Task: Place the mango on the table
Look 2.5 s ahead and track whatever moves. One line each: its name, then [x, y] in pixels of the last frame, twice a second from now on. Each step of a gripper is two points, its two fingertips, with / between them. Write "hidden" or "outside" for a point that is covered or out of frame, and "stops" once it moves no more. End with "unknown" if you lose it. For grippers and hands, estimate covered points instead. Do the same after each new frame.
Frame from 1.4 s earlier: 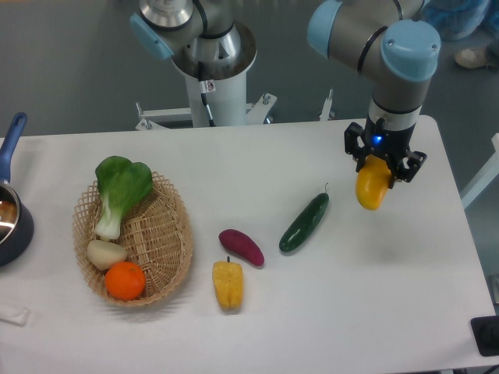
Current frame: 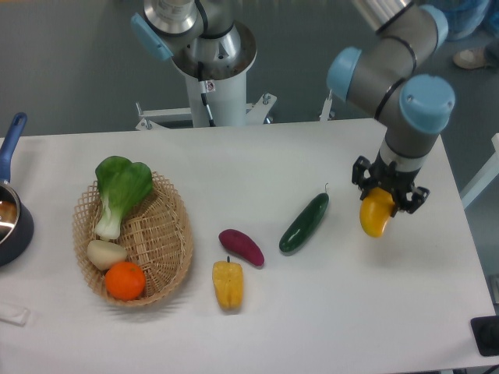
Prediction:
yellow mango: [377, 210] [365, 225] [354, 240] [345, 252] stops
gripper: [382, 207]/[374, 203] [366, 235]/[357, 231] [361, 252]/[333, 236] [371, 255]/[333, 235] [394, 233]/[352, 216] [418, 203]/[377, 182]

